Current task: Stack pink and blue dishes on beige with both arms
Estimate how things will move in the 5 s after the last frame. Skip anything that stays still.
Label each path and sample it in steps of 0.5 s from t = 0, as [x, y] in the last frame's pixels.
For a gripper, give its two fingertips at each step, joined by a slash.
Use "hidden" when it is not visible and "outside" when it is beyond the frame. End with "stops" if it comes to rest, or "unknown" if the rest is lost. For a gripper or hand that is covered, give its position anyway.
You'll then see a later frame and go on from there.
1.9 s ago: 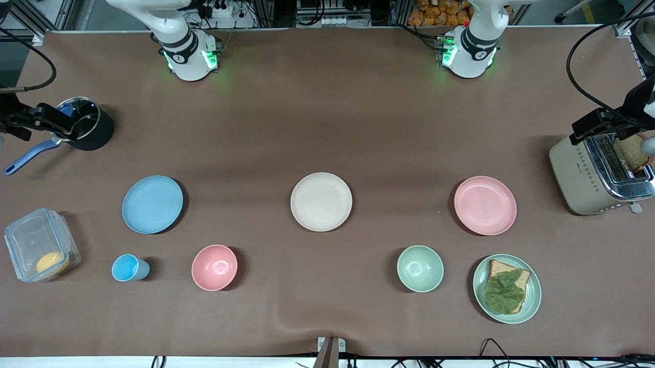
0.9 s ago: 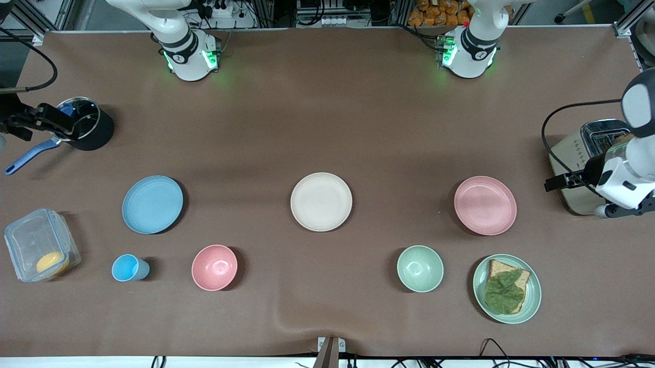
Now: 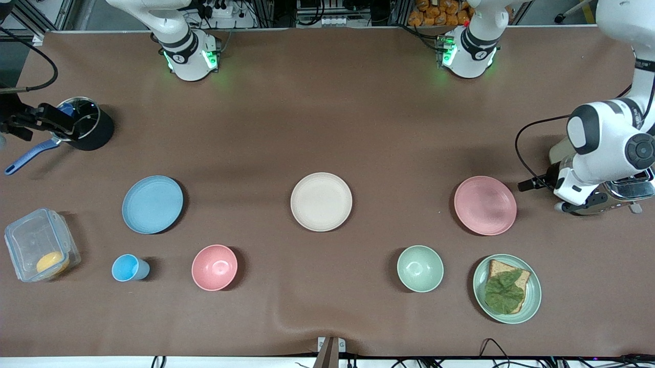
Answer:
pink plate: [485, 205] [485, 205] [485, 205] [486, 210] [466, 209] [399, 191] [346, 185] [331, 188] [323, 192] [321, 197] [323, 199]
robot's left gripper: [521, 189]/[546, 181] [510, 202]/[534, 194] [504, 206]/[519, 201] [511, 206]/[513, 205] [498, 206]/[499, 206] [431, 196]/[433, 196] [373, 193]/[375, 193] [353, 191]/[354, 191] [351, 197]/[352, 198] [348, 201]/[349, 202] [344, 204]/[354, 207]
robot's right gripper: [33, 137]/[76, 137] [34, 137]/[77, 137] [34, 137]/[77, 137] [36, 137]/[79, 137] [38, 138]/[80, 138] [43, 141]/[84, 142] [74, 170]/[106, 174] [96, 194]/[124, 197] [104, 194]/[128, 197] [121, 196]/[142, 199] [133, 197]/[136, 198]

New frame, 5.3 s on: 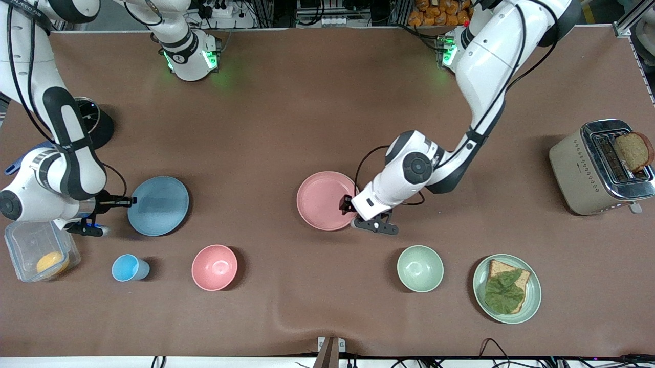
blue plate: [159, 205] [180, 201] [202, 197] [246, 198] [299, 202] [321, 197] [329, 192] [326, 195] stops
robot's left gripper: [343, 212]/[364, 217] [390, 215]/[422, 218] [507, 194]/[543, 190] [547, 167]/[588, 162] [567, 157]/[611, 155] [572, 156]/[615, 155] [571, 154]/[614, 153] [570, 153]/[614, 152] [570, 152]/[613, 151] [568, 146]/[612, 145] [574, 138]/[618, 136]
robot's right gripper: [132, 199]/[133, 199] [122, 191]/[123, 191] [157, 183]/[157, 183] [219, 181]/[220, 181] [275, 181]/[276, 182] [299, 176]/[300, 176] [308, 172]/[309, 172] [302, 174]/[304, 176] [259, 174]/[278, 188] [179, 180]/[206, 192] [94, 178]/[125, 183]

